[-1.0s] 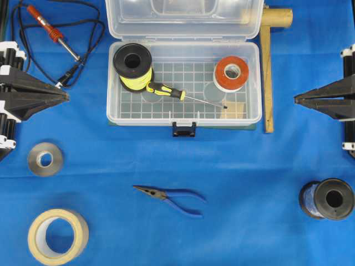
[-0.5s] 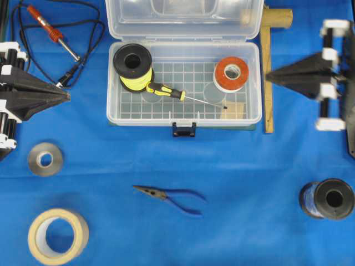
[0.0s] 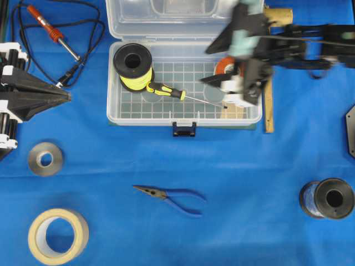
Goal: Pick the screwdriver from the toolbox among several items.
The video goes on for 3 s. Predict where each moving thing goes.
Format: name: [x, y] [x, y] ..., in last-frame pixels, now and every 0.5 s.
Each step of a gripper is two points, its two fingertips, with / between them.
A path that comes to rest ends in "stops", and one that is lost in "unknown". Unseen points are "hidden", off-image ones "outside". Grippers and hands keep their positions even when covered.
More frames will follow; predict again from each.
yellow and black screwdriver: [184, 96] [184, 96] [184, 112] [185, 132] [185, 151] [179, 171] [177, 177]
robot's right gripper: [202, 82]/[210, 49] [173, 98]/[180, 73] [173, 95]/[177, 83] [188, 80]/[192, 67] [180, 154]/[182, 139] [163, 182]/[166, 170] [164, 183]/[167, 170]

